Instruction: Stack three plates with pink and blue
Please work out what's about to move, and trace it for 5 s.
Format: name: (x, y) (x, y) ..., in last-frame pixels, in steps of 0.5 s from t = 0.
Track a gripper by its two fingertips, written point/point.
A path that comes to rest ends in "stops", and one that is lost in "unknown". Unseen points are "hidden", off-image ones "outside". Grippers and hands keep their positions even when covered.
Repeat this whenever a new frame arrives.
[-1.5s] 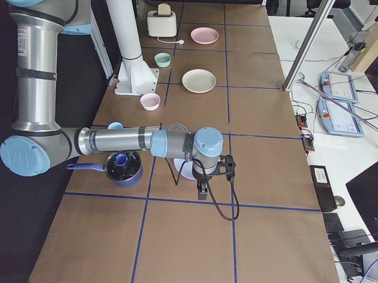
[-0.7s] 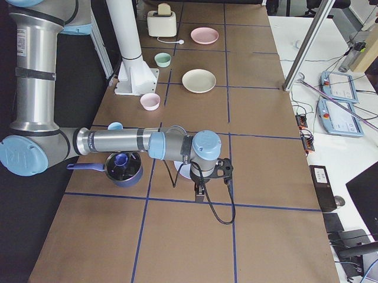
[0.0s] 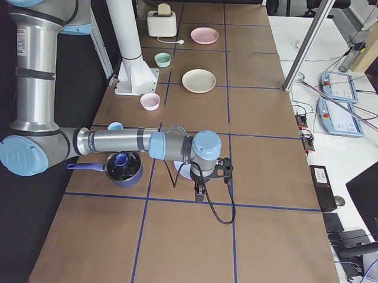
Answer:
pink plate: (204, 35) (204, 35) (204, 35) (205, 36) (205, 37) (204, 41) (201, 55) (198, 68) (197, 77) (198, 78) (199, 80)
robot's left gripper: outside (206, 6)/(204, 10) (205, 18)/(204, 22) (205, 26)/(204, 30) (204, 31)/(204, 33) (206, 33)/(206, 33) (210, 43)/(210, 43) (198, 66)/(198, 66) (197, 69)/(197, 69) (203, 63)/(201, 65) (205, 59)/(203, 61)
robot's right gripper: (198, 176)/(198, 196) (199, 172)/(201, 192) (199, 172)/(201, 192) (199, 172)/(201, 192) (199, 172)/(201, 192) (199, 171)/(201, 192) (200, 169)/(202, 189) (200, 169)/(203, 189) (200, 170)/(203, 190) (199, 169)/(202, 188) (195, 173)/(197, 191)

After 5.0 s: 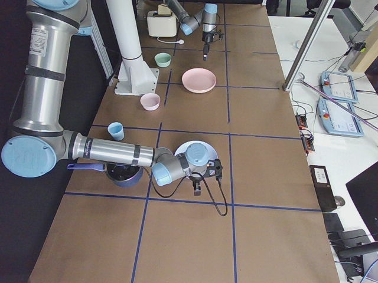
light blue plate: (196, 160) (196, 160) (197, 155) (199, 139) (201, 122) (200, 104) (198, 85) (198, 78) stops
robot's left gripper: (204, 59)/(203, 61) (204, 58)/(203, 60) (204, 58)/(203, 60) (204, 57)/(203, 59) (204, 54)/(204, 56) (209, 51)/(208, 53) (210, 50)/(210, 51) (210, 50)/(210, 51) (212, 49)/(212, 50) (219, 37)/(217, 40) (224, 15)/(221, 20)
robot's right gripper: (195, 173)/(196, 191) (195, 168)/(195, 183) (194, 171)/(194, 183) (197, 168)/(197, 169) (203, 126)/(203, 126) (201, 97)/(201, 98) (196, 89)/(196, 90) (196, 89)/(196, 89) (202, 86)/(201, 95) (214, 106)/(212, 120) (214, 144)/(216, 160)

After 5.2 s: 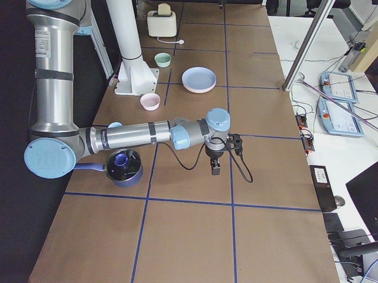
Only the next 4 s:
robot's left gripper: (224, 6)/(220, 12) outside/(215, 2) outside outside outside stops
robot's right gripper: (211, 155)/(214, 172) (205, 169)/(208, 189) (204, 171)/(206, 191) (204, 176)/(206, 195) (205, 179)/(207, 199) (206, 184)/(208, 204) (211, 180)/(214, 200) (216, 177)/(220, 196) (217, 179)/(219, 199)

